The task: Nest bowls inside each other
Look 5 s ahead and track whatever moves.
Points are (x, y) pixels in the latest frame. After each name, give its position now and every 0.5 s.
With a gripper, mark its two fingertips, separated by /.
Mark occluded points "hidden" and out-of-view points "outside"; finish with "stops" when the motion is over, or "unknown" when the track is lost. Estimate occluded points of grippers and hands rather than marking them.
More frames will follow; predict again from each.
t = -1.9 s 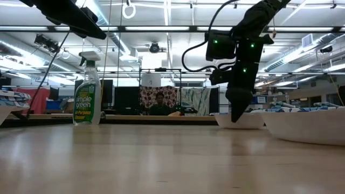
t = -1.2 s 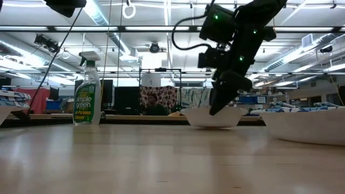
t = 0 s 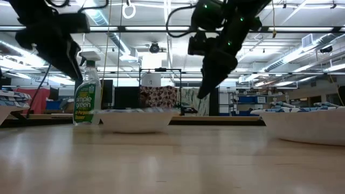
blue-patterned white paper bowl: (136, 121) (138, 121) (134, 115) (131, 109) (86, 60) (37, 36) (13, 53) (6, 85) (6, 85) (6, 85) (5, 96)
robot's left gripper: (82, 79)/(78, 79) (90, 104)/(85, 106) (96, 123)/(92, 126) (99, 117)/(94, 118) (73, 90)/(62, 86) outside outside outside outside outside outside
robot's right gripper: (199, 99)/(199, 99) (195, 123)/(194, 122) (174, 132)/(174, 130) (163, 117)/(164, 117) (139, 83)/(141, 87) (92, 53)/(97, 60) (30, 77)/(43, 79) (79, 74)/(86, 76) (153, 80)/(153, 82) (261, 89)/(254, 88) (285, 92)/(276, 92)

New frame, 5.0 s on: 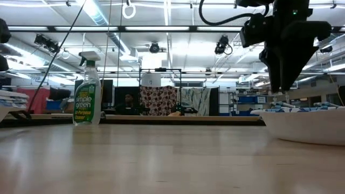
blue-patterned white paper bowl: (320, 126) (320, 126) (319, 126) (317, 126) (309, 126) (286, 122) (263, 115) (224, 68) (148, 35) (60, 29) (5, 37)
robot's left gripper: outside outside outside outside outside outside outside outside (22, 8)/outside outside outside
robot's right gripper: (285, 92)/(276, 92) (292, 92)/(281, 92) (303, 112)/(292, 110) (298, 124)/(293, 124) (275, 120)/(273, 122) (270, 119)/(269, 121) (245, 106)/(245, 110) (221, 87)/(222, 92) (156, 43)/(157, 51) (63, 21)/(66, 31) (11, 38)/(16, 48)

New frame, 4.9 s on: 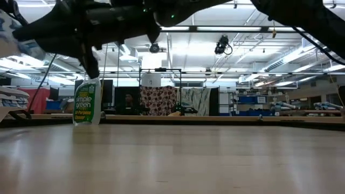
blue-patterned white paper bowl: (4, 32) (5, 54) (4, 91) stops
robot's left gripper: outside outside outside outside (50, 6)/outside (64, 4)/outside (62, 11)/outside (55, 4)/outside outside outside outside
robot's right gripper: (16, 33)/(21, 43) (15, 49)/(22, 57) (36, 45)/(48, 63) (110, 38)/(113, 49) (188, 23)/(188, 33) (228, 31)/(228, 39) (247, 20)/(246, 28) (255, 24)/(253, 32) (265, 26)/(262, 35) (268, 24)/(266, 33) (268, 24)/(266, 33)

